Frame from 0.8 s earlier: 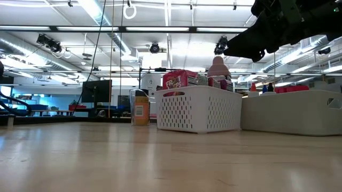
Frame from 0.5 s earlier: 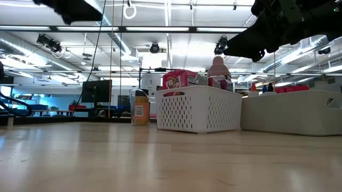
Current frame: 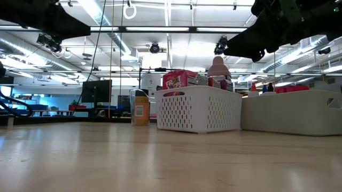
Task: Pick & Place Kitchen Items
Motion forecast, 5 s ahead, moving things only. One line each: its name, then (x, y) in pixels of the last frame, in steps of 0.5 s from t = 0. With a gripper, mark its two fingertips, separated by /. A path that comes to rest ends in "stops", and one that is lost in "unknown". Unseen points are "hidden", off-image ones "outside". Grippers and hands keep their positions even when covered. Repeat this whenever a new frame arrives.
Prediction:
robot's left gripper: (91, 33)/(92, 29) (83, 19)/(76, 15) (91, 39)/(87, 36) (92, 40)/(89, 39) stops
robot's right gripper: (226, 44)/(224, 52) (227, 44)/(224, 52) (226, 40)/(223, 49) outside/(249, 7) (270, 8)/(260, 19) (280, 22)/(269, 32) (278, 32)/(269, 42) (274, 39)/(267, 47) stops

